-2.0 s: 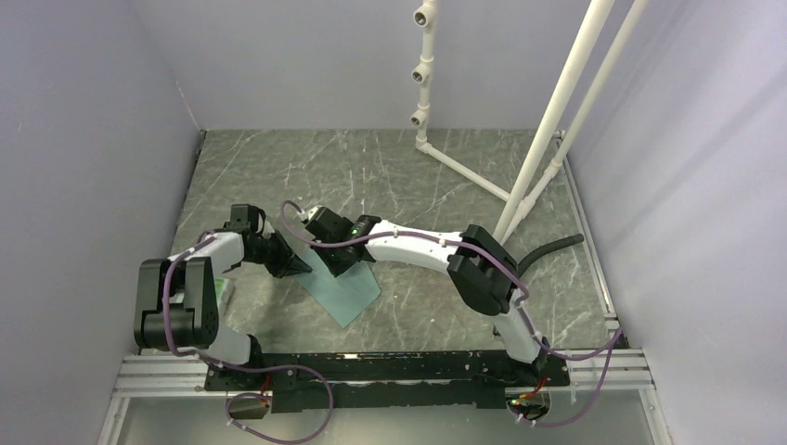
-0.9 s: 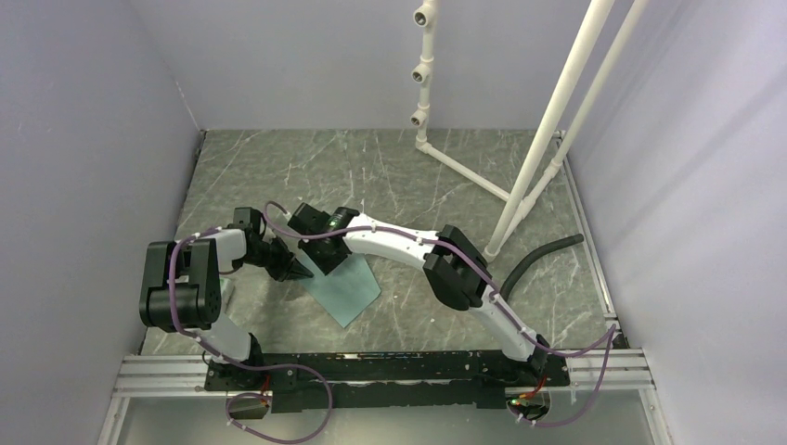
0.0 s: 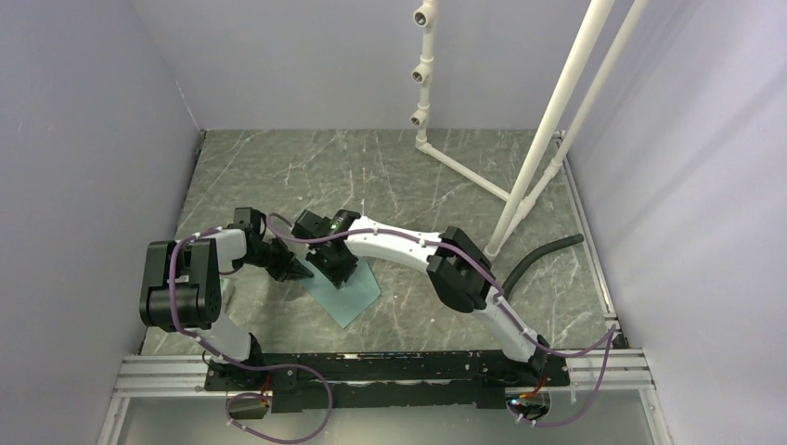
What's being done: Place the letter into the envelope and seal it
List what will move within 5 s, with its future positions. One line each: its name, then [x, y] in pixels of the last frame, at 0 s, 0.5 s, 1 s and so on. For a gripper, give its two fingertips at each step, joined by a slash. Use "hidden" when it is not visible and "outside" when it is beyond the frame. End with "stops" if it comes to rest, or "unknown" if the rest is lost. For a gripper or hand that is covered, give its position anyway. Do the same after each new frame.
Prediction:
robot's right gripper: [339, 285]/[344, 280] [329, 273]/[335, 268] [344, 286]/[349, 282] [326, 273]/[331, 269] [339, 285]/[344, 281] [326, 274]/[332, 270] [337, 281]/[342, 277] [330, 274]/[336, 270] [338, 276]/[343, 272] [331, 274]/[336, 270] [338, 267]/[343, 264]

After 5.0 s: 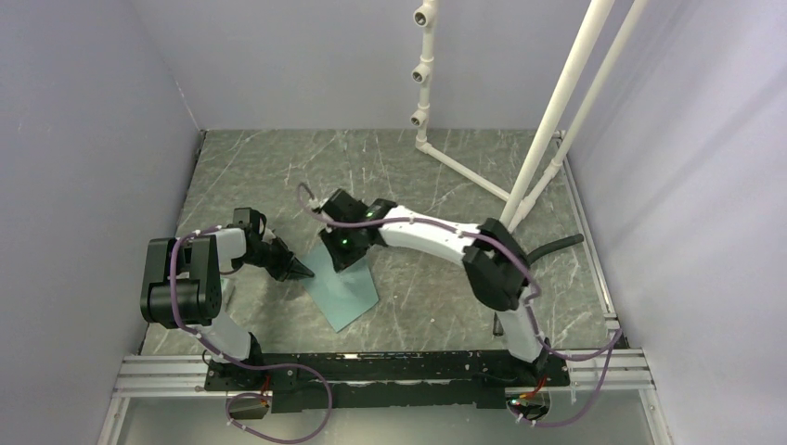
green and white glue stick: hidden [396, 218] [398, 229] [406, 244] [413, 257] stops
robot's left gripper: [311, 274]/[311, 274] [310, 268]/[313, 264] [308, 267]/[317, 257] [307, 264]/[317, 252] [306, 265]/[317, 252] [305, 266]/[317, 252] [310, 257]/[313, 253] [313, 267]/[313, 267] [314, 276]/[314, 276] stops
robot's right gripper: [338, 268]/[343, 264] [376, 226]/[381, 225] [389, 227]/[394, 226] [397, 247]/[403, 247] [405, 254]/[419, 254] [407, 260]/[422, 259] [400, 239]/[409, 238] [375, 252]/[378, 252] [356, 264]/[358, 264] [344, 275]/[346, 276] [338, 283]/[340, 283]

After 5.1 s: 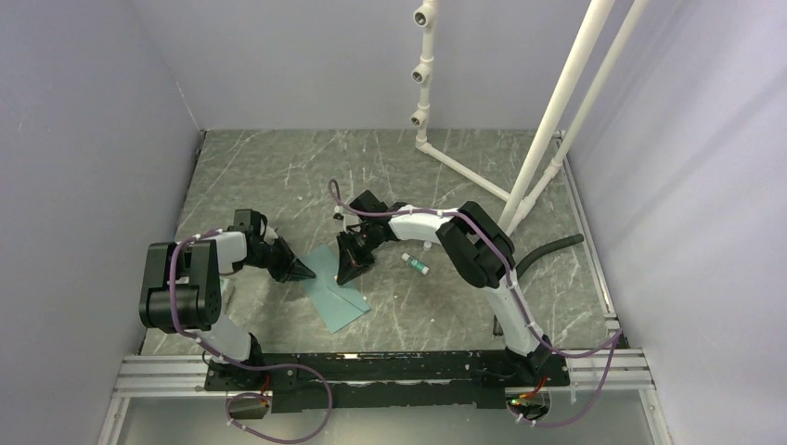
robot's left gripper: [314, 275]/[314, 275] [314, 276]/[314, 276] [318, 266]/[318, 266] [326, 247]/[326, 247] [326, 258]/[326, 258] stops
robot's right gripper: [338, 283]/[339, 283] [330, 280]/[331, 280] [329, 282]/[329, 282] [330, 283]/[331, 283] [329, 281]/[329, 281] [327, 281]/[327, 281] [332, 288]/[332, 288] [346, 300]/[346, 300] [329, 272]/[329, 272] [323, 273]/[323, 273] [325, 278]/[325, 278]

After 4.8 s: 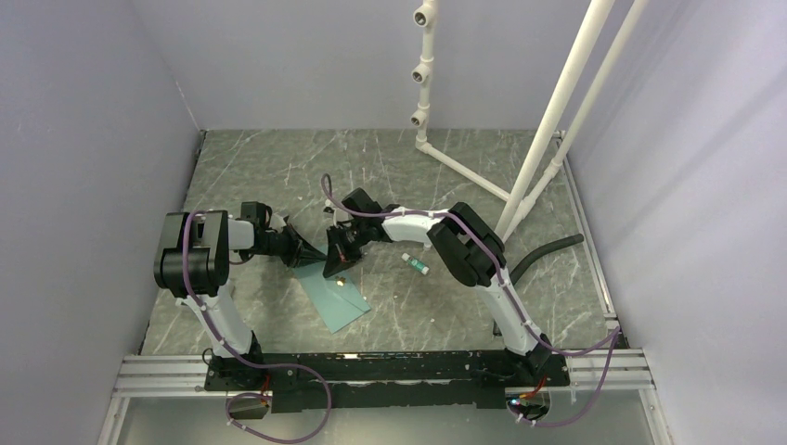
robot's left gripper: [325, 258]/[325, 258] [325, 258]/[325, 258] [325, 258]/[325, 258] [325, 258]/[325, 258] [325, 258]/[325, 258] [325, 258]/[325, 258] [325, 257]/[325, 257] [306, 216]/[316, 208] [251, 233]/[277, 218] [262, 226]/[290, 210] [277, 218]/[303, 204]
robot's right gripper: [325, 276]/[325, 276] [325, 280]/[325, 280] [326, 286]/[326, 286] [331, 291]/[331, 291] [325, 276]/[325, 276] [338, 289]/[338, 289] [357, 298]/[358, 298] [375, 229]/[385, 225] [403, 245]/[425, 236] [412, 273]/[425, 266] [418, 274]/[424, 271]

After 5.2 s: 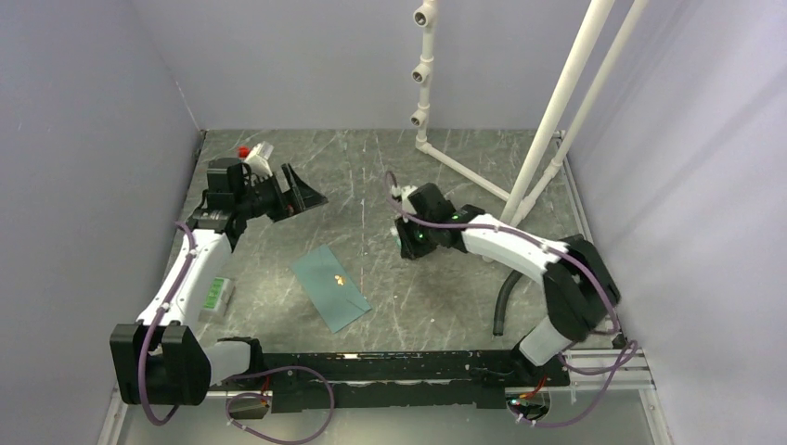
green and white glue stick: [401, 241] [350, 181] [343, 186] [342, 187] [337, 168] [331, 160] [320, 152] [326, 158] [336, 167] [334, 168] [331, 161]
robot's left gripper: [305, 207]/[325, 199] [338, 184]/[344, 193] [349, 180]/[350, 184] [354, 184]/[354, 186] [346, 163]/[346, 163] [341, 155]/[341, 154] [325, 145]/[327, 141] [328, 155]/[332, 152] [346, 160]/[347, 164] [345, 161]/[345, 166] [342, 153]/[343, 158]
robot's right gripper: [403, 254]/[408, 252] [349, 199]/[352, 196] [343, 205]/[345, 202] [342, 206]/[343, 203] [338, 188]/[343, 186] [337, 178]/[337, 178] [327, 162]/[332, 158] [339, 173]/[354, 161] [349, 183]/[350, 176] [340, 187]/[338, 182] [333, 181]/[332, 180]

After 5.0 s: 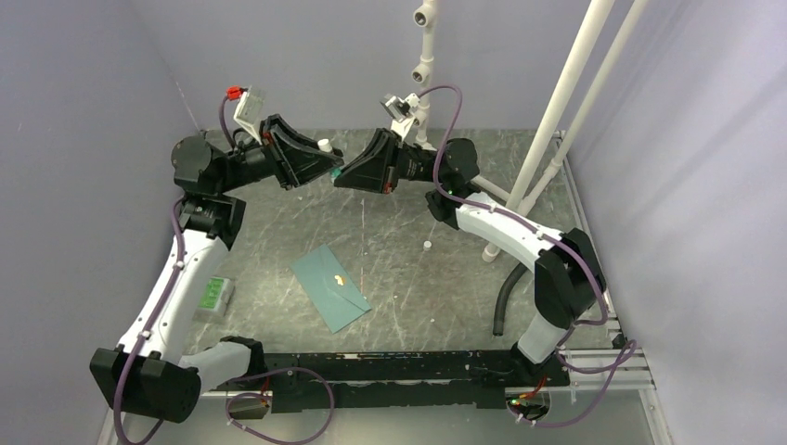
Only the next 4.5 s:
green and white glue stick: [331, 161] [314, 144] [310, 150] [329, 164] [327, 170] [319, 157] [311, 150] [308, 160] [325, 165] [328, 168]
robot's left gripper: [341, 153]/[343, 157] [317, 135]/[322, 136] [314, 145]/[319, 144] [339, 156]/[341, 161] [339, 162]/[340, 168] [336, 155]/[337, 160] [318, 142]/[322, 143] [306, 157]/[311, 156] [328, 159]/[332, 162] [335, 165]/[338, 168]
robot's right gripper: [332, 181]/[332, 180] [316, 157]/[319, 155] [331, 172]/[352, 154] [336, 197]/[333, 181] [334, 189]/[332, 184] [329, 184]/[327, 179] [315, 168]/[321, 164] [336, 168]/[346, 162] [339, 189]/[350, 173] [333, 184]/[336, 177]

